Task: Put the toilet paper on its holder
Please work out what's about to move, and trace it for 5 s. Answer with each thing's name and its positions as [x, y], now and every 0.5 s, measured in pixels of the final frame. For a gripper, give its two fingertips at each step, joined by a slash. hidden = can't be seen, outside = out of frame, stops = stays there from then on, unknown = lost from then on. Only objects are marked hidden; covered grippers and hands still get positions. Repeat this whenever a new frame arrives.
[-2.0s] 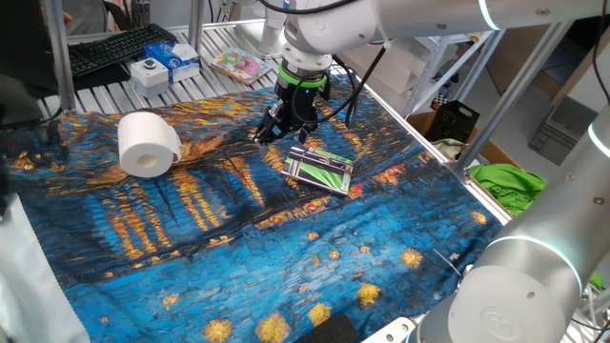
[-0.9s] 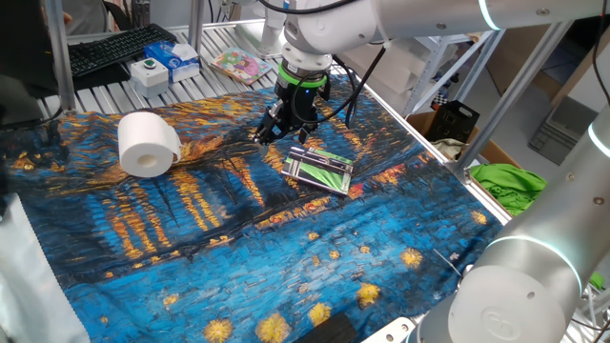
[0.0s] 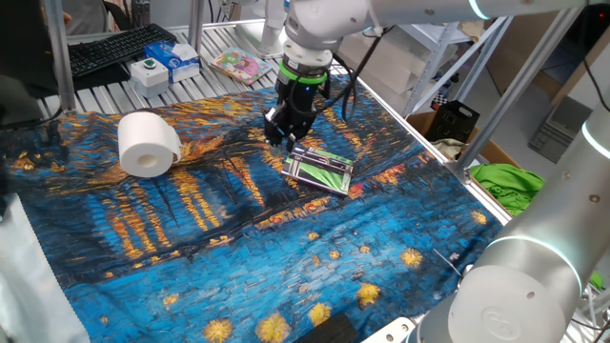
gripper: [273, 156]/[289, 151] [279, 154]/[280, 154] [279, 155]/[279, 155] [277, 156]/[277, 156] [264, 160]/[264, 160] [249, 158]/[249, 158] [237, 154]/[237, 154] [227, 151]/[227, 151] stops

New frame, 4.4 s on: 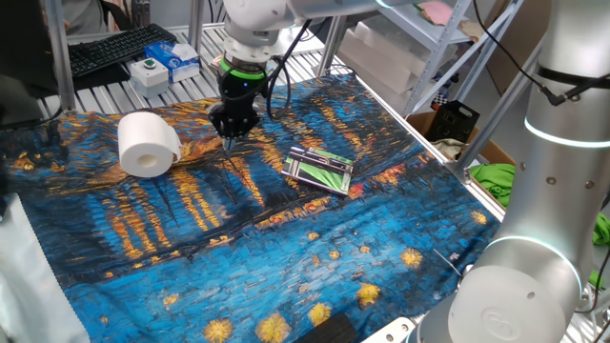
gripper: [226, 150]/[226, 150] [226, 149]/[226, 149] [226, 149]/[226, 149] [226, 149]/[226, 149] [226, 149]/[226, 149] [226, 150]/[226, 150] [226, 149]/[226, 149] [225, 150]/[225, 150] [214, 148]/[217, 148] [191, 143]/[199, 143] [169, 136]/[188, 138]

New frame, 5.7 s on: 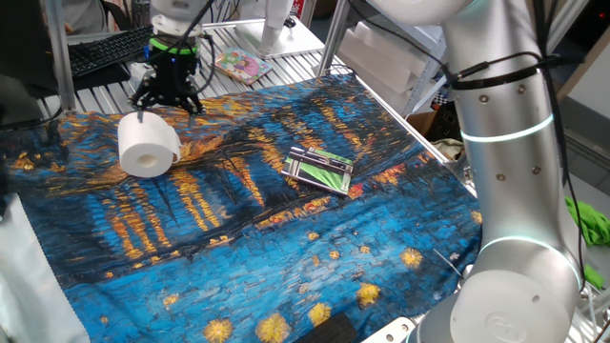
gripper: [144, 125]/[186, 129] [132, 124]/[177, 128] [127, 126]/[172, 131] [127, 127]/[172, 134] [126, 127]/[171, 133] [126, 127]/[171, 133] [126, 128]/[171, 132] [126, 128]/[171, 132] [123, 126]/[168, 131] [121, 127]/[165, 132] [118, 129]/[163, 134]

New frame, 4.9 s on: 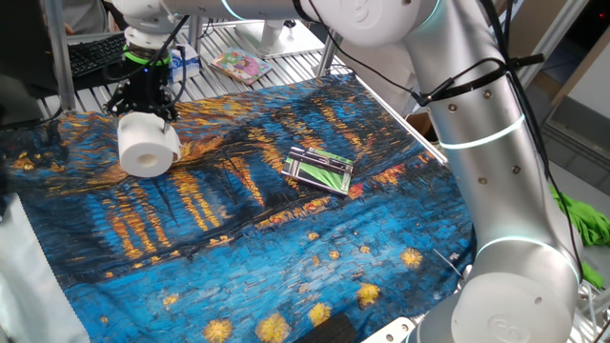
gripper: [119, 129]/[163, 134] [118, 131]/[163, 133] [119, 134]/[164, 132] [125, 135]/[169, 134] [123, 136]/[167, 135] [124, 135]/[168, 138] [128, 139]/[165, 138] [128, 139]/[163, 136] [126, 137]/[162, 134] [131, 141]/[167, 138] [131, 138]/[167, 135]

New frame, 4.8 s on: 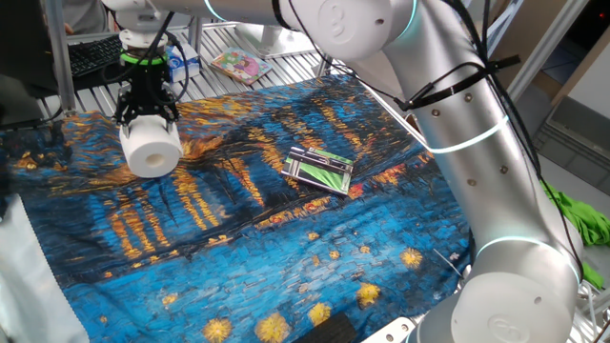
white toilet paper roll: [151, 147] [154, 145] [160, 142] [167, 141] [173, 141] [172, 140] [172, 140] [172, 141] [172, 141] [173, 138] [177, 136]
gripper: [131, 138]/[167, 135] [137, 138]/[172, 134] [142, 134]/[178, 130] [153, 135]/[188, 129] [151, 133]/[186, 128] [152, 135]/[188, 130] [150, 132]/[186, 129] [152, 133]/[187, 130] [151, 133]/[187, 129] [150, 132]/[186, 128] [157, 127]/[193, 122]

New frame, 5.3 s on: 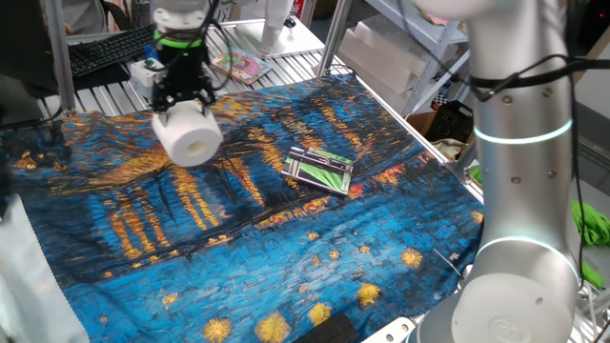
white toilet paper roll: [188, 133] [208, 134] [221, 135] [235, 135] [241, 134] stops
gripper: [171, 126]/[206, 119] [195, 129]/[227, 119] [211, 130]/[238, 116] [223, 131]/[249, 117] [227, 132]/[252, 117] stops

